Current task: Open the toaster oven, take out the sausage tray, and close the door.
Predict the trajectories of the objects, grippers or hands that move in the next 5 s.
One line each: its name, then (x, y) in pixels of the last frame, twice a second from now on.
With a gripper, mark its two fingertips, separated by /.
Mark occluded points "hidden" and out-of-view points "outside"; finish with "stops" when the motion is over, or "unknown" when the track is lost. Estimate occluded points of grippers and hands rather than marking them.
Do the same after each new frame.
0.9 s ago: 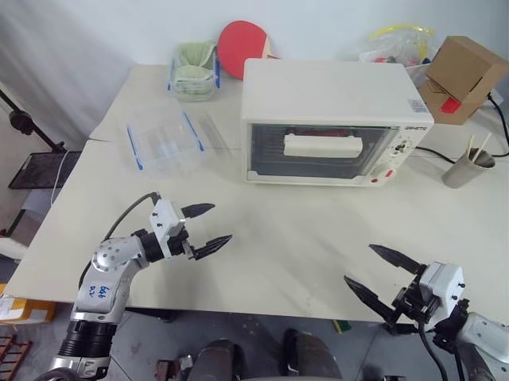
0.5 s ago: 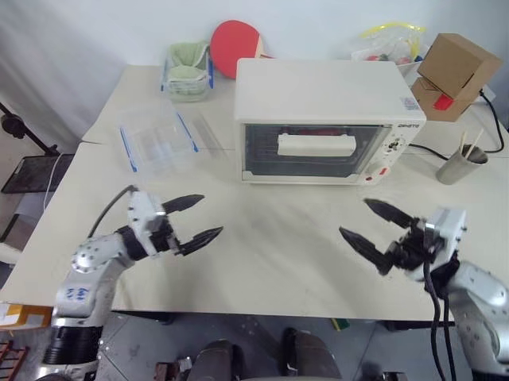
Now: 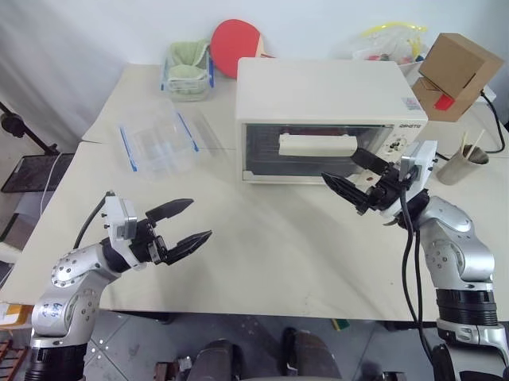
glass oven door with white handle: (313, 152) (316, 179) (318, 183) (314, 206) (310, 213) (308, 212) (305, 212) (303, 212) (303, 210) (308, 210) (309, 210)
ribbed metal tray: (301, 142) (303, 142) (306, 143) (303, 142) (305, 142) (302, 142) (299, 141) (298, 141) (299, 152) (313, 184) (307, 186)
red sausage: (286, 137) (288, 137) (291, 138) (288, 137) (289, 138) (287, 138) (284, 137) (283, 136) (285, 149) (298, 181) (290, 182)
red sausage: (317, 132) (319, 133) (322, 133) (320, 133) (321, 133) (318, 132) (315, 131) (314, 131) (318, 144) (330, 175) (325, 172)
left gripper: (194, 200)/(212, 232) (204, 160)/(221, 180) (251, 161)/(254, 169) (258, 192)/(258, 195) (254, 209)/(255, 213) (212, 199)/(233, 213) (209, 185)/(235, 206) (234, 153)/(260, 178) (246, 137)/(272, 162) (237, 149)/(260, 171) (244, 184)/(245, 194)
right gripper: (350, 151)/(321, 174) (344, 196)/(319, 225) (350, 200)/(325, 232) (418, 240)/(384, 267) (382, 186)/(348, 217) (336, 153)/(328, 169) (309, 144)/(312, 151) (302, 146)/(305, 152) (305, 162)/(307, 168) (318, 194)/(320, 200) (313, 194)/(315, 201)

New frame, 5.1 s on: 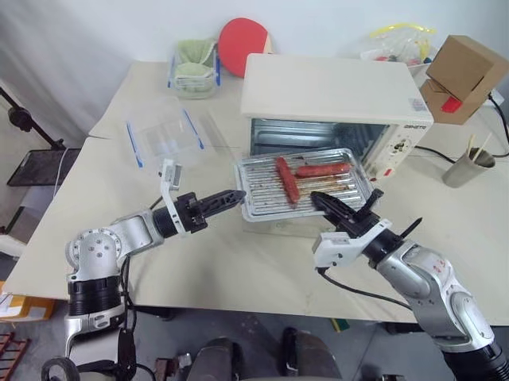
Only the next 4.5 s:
glass oven door with white handle: (309, 210) (307, 211) (307, 211) (306, 211) (301, 209) (307, 193) (311, 150) (318, 152) (324, 154) (328, 155)
ribbed metal tray: (305, 184) (286, 191) (273, 197) (231, 205) (179, 222) (154, 220) (171, 228) (221, 231) (272, 233) (301, 235)
red sausage: (288, 180) (270, 188) (258, 196) (224, 206) (177, 222) (154, 221) (174, 231) (236, 241) (298, 250) (336, 256)
red sausage: (323, 170) (304, 173) (292, 180) (259, 200) (216, 212) (192, 201) (210, 213) (256, 225) (302, 238) (331, 246)
left gripper: (246, 192)/(243, 199) (252, 184)/(246, 192) (246, 197)/(242, 204) (206, 208)/(202, 215) (159, 231)/(157, 237) (140, 233)/(141, 240) (155, 238)/(156, 245) (203, 232)/(202, 238) (252, 227)/(248, 232) (281, 224)/(275, 229)
right gripper: (311, 193)/(313, 199) (295, 197)/(297, 203) (298, 199)/(298, 210) (339, 200)/(329, 223) (357, 231)/(357, 235) (345, 210)/(345, 214) (371, 164)/(369, 171) (384, 203)/(375, 222) (398, 241)/(382, 273) (406, 264)/(386, 303)

